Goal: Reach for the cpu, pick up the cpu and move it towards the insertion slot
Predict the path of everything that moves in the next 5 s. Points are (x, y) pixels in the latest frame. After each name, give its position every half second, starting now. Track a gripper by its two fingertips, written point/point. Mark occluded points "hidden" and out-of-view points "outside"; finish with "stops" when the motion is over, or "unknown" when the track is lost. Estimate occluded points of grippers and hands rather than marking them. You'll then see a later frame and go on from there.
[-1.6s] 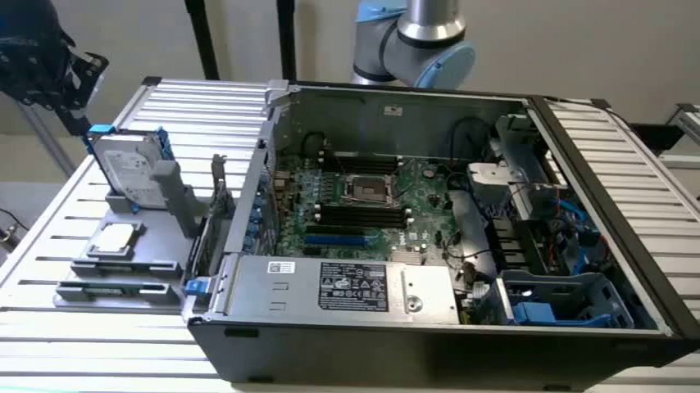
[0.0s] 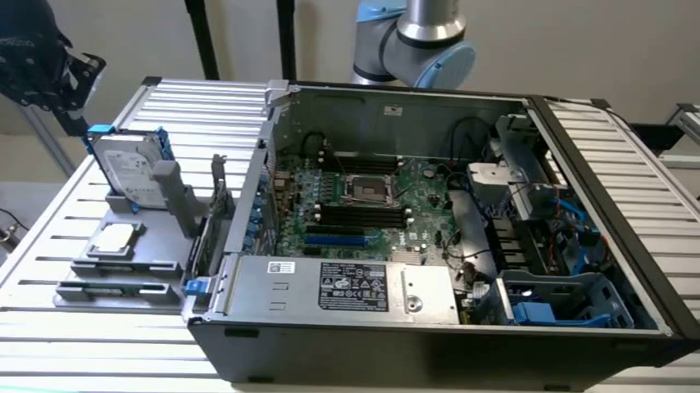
gripper: (80, 134)/(79, 134) (70, 138)/(69, 138) (64, 144)/(64, 143) (64, 150)/(63, 150) (64, 155)/(64, 155) (65, 159)/(65, 159) (66, 161)/(64, 161) (75, 163)/(54, 162) (84, 164)/(43, 163) (93, 168)/(41, 167) (99, 173)/(48, 172)

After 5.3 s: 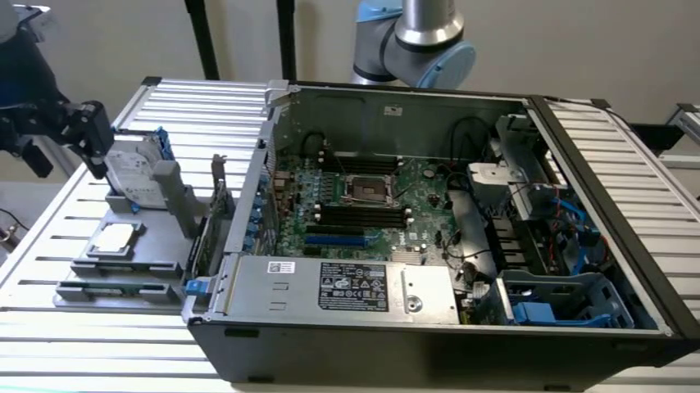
gripper: (102, 177)/(51, 175) (106, 182)/(56, 181) (109, 186)/(60, 185) (111, 191)/(63, 190) (114, 196)/(67, 195) (117, 200)/(70, 199) (120, 205)/(74, 203) (122, 209)/(77, 208) (123, 213)/(79, 212) (125, 217)/(82, 216) (127, 221)/(84, 219)

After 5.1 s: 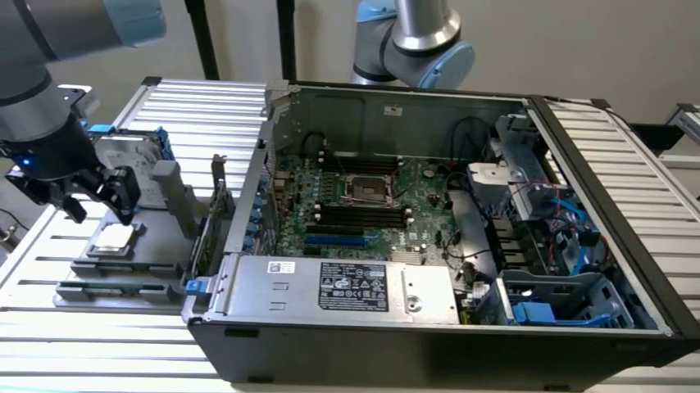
gripper: (127, 222)/(85, 220) (128, 224)/(86, 223) (129, 227)/(87, 225) (131, 229)/(89, 227) (132, 232)/(91, 230) (133, 234)/(92, 232) stops

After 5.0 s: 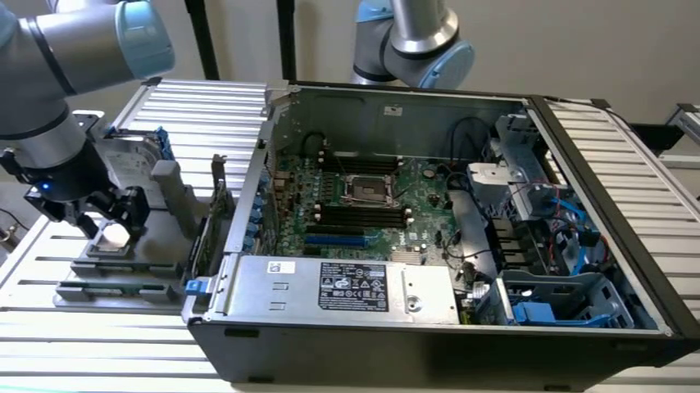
square silver CPU: (115, 237) (115, 237) (115, 237) (115, 237) (115, 237) (115, 237) (115, 237) (112, 233) (109, 229) (105, 224) (99, 214)
gripper: (136, 236)/(96, 234) (137, 235)/(97, 234) (137, 236)/(96, 234) (136, 236)/(95, 234) (137, 236)/(96, 235) (137, 236)/(97, 235) (136, 237)/(99, 235) (133, 237)/(103, 236) (130, 233)/(100, 232) (125, 224)/(93, 223) (119, 215)/(86, 213)

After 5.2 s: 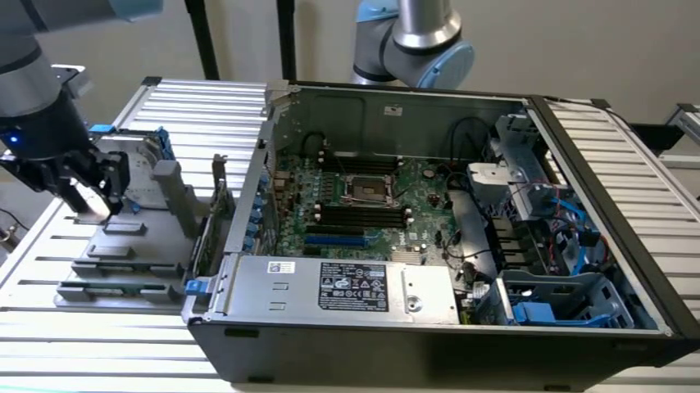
square silver CPU: (96, 210) (91, 199) (90, 188) (96, 176) (108, 165) (121, 155) (136, 148) (153, 145) (173, 143) (193, 141) (213, 139)
gripper: (116, 211)/(84, 209) (112, 200)/(77, 199) (111, 189)/(76, 188) (120, 179)/(84, 177) (132, 168)/(94, 166) (146, 158)/(107, 156) (162, 152)/(123, 150) (180, 148)/(141, 146) (199, 146)/(160, 144) (218, 144)/(179, 142) (238, 143)/(198, 140)

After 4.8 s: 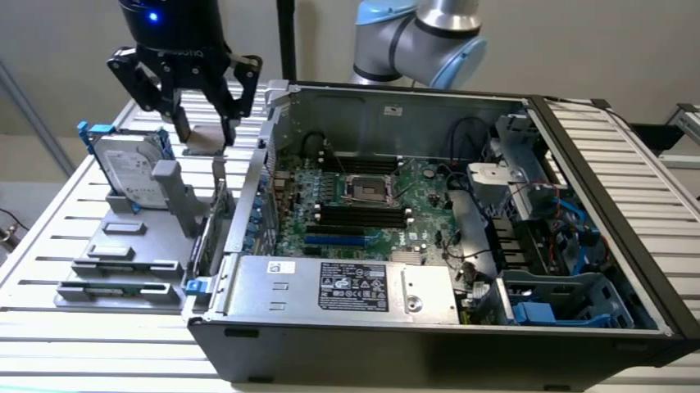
square silver CPU: (205, 140) (225, 139) (246, 138) (266, 137) (287, 137) (307, 136) (327, 136) (345, 135) (357, 131) (366, 124) (370, 117)
gripper: (230, 143)/(190, 141) (250, 141)/(210, 139) (269, 140)/(229, 138) (289, 140)/(250, 138) (309, 141)/(270, 139) (329, 142)/(290, 139) (349, 142)/(310, 140) (367, 140)/(329, 138) (379, 135)/(342, 133) (386, 129)/(350, 126) (389, 121)/(354, 119)

